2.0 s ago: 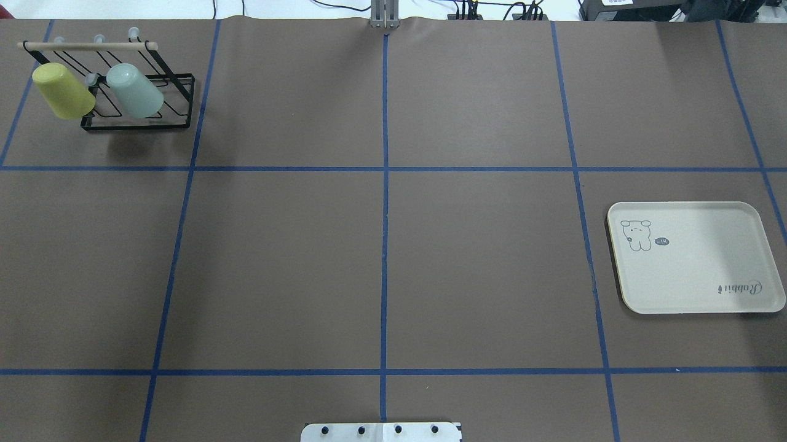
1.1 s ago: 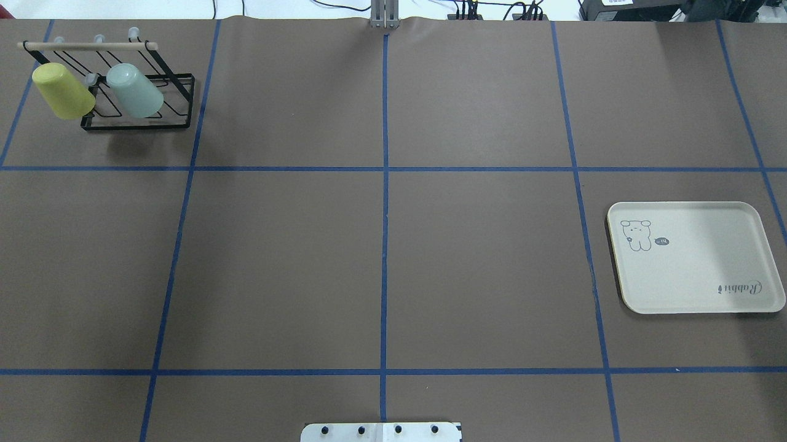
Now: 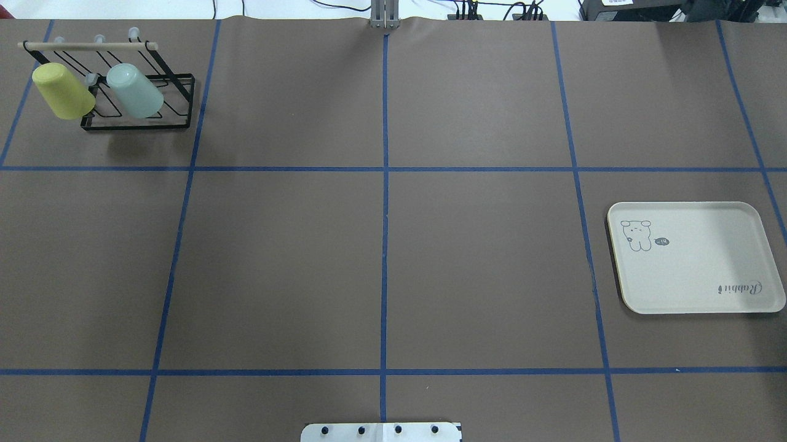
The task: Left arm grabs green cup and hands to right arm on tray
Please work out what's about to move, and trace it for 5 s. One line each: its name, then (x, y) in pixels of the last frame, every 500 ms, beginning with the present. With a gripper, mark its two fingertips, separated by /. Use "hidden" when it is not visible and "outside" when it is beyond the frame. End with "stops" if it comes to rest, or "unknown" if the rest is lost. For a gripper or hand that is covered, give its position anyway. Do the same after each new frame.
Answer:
pale green cup: (134, 91) (134, 91) (134, 91) (134, 91) (134, 91) (134, 91) (134, 91) (139, 89) (125, 58) (117, 45) (147, 45)
robot's left gripper: outside outside/(30, 40) (61, 45)/(110, 55) (90, 68)/(135, 79) (98, 75)/(142, 85) (103, 74)/(147, 84) (103, 77)/(145, 87) (112, 76)/(144, 83) (96, 45)/(128, 53) (78, 27)/(112, 36) (105, 29)/(139, 30)
robot's right gripper: outside outside outside outside outside outside outside outside outside outside (770, 118)/outside

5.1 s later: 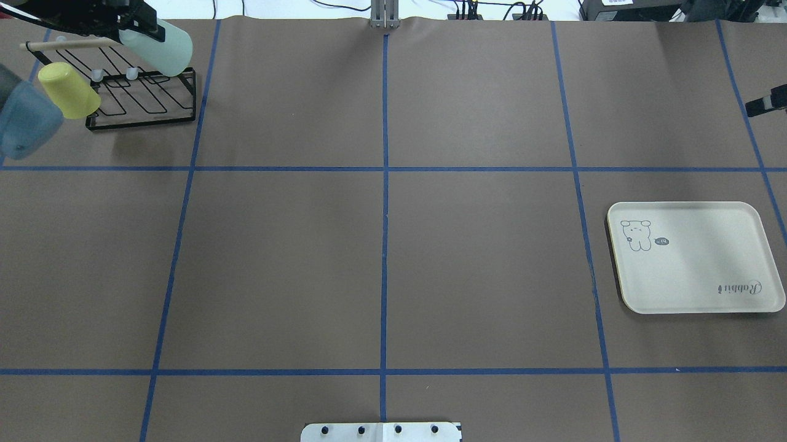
pale green cup: (157, 45) (225, 68) (292, 93) (332, 120) (366, 147) (394, 168) (401, 166) (404, 166) (409, 163) (412, 162) (419, 153)
robot's left gripper: (123, 36)/(157, 34) (198, 62)/(226, 48) (261, 91)/(282, 67) (318, 142)/(336, 112) (340, 166)/(359, 134) (361, 176)/(383, 140) (366, 174)/(388, 136) (367, 173)/(390, 135) (372, 172)/(395, 133) (373, 172)/(396, 132) (367, 173)/(396, 121)
robot's right gripper: (750, 111)/(785, 108) (670, 79)/(701, 93) (616, 65)/(630, 93) (541, 75)/(541, 109) (477, 93)/(468, 132) (449, 100)/(439, 143) (448, 108)/(437, 151) (450, 106)/(437, 153) (442, 109)/(431, 151) (424, 116)/(419, 145) (421, 131)/(421, 134)

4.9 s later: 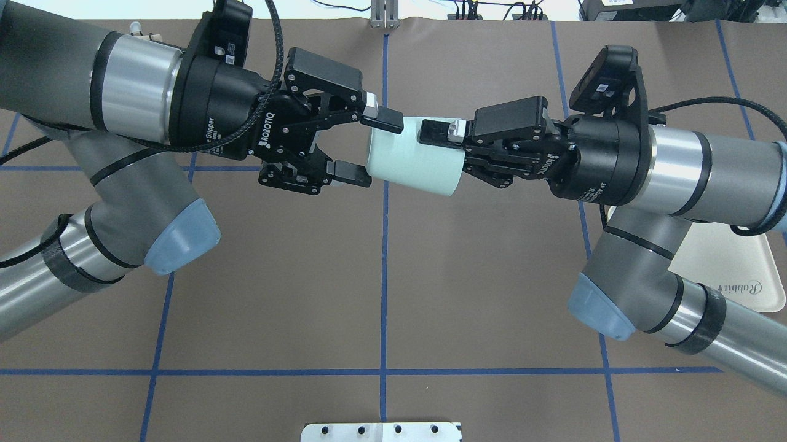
pale green cup: (417, 155) (440, 138) (477, 116) (536, 105) (607, 115) (663, 134) (710, 160) (721, 194) (721, 232) (714, 258) (713, 258)
robot's left gripper: (370, 173)/(396, 124) (358, 167)/(389, 108) (348, 162)/(379, 111) (305, 145)/(341, 107) (249, 118)/(288, 90) (182, 92)/(226, 78) (64, 126)/(113, 136) outside outside stops
robot's right gripper: (420, 131)/(419, 136) (442, 117)/(442, 119) (470, 100)/(471, 101) (522, 87)/(523, 88) (588, 98)/(590, 99) (656, 128)/(658, 128) (693, 158)/(695, 158) (714, 196)/(716, 196) (701, 232)/(703, 231) (691, 260)/(704, 258) (695, 240)/(738, 234)

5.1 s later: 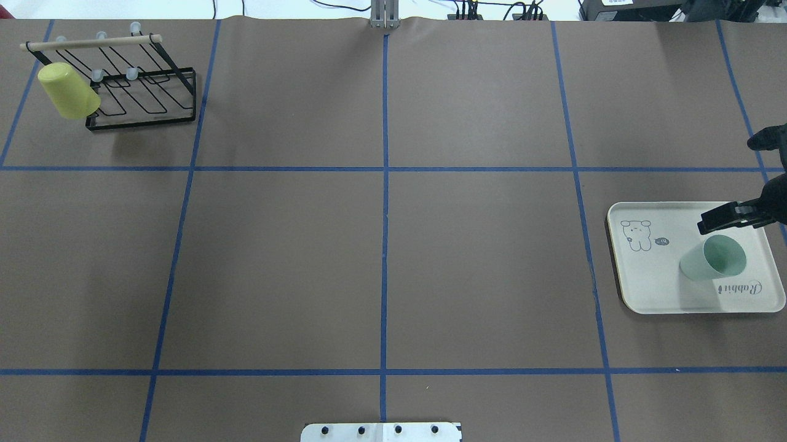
robot's right gripper: (703, 228)/(750, 221) (783, 179)/outside outside outside outside outside outside outside outside stops

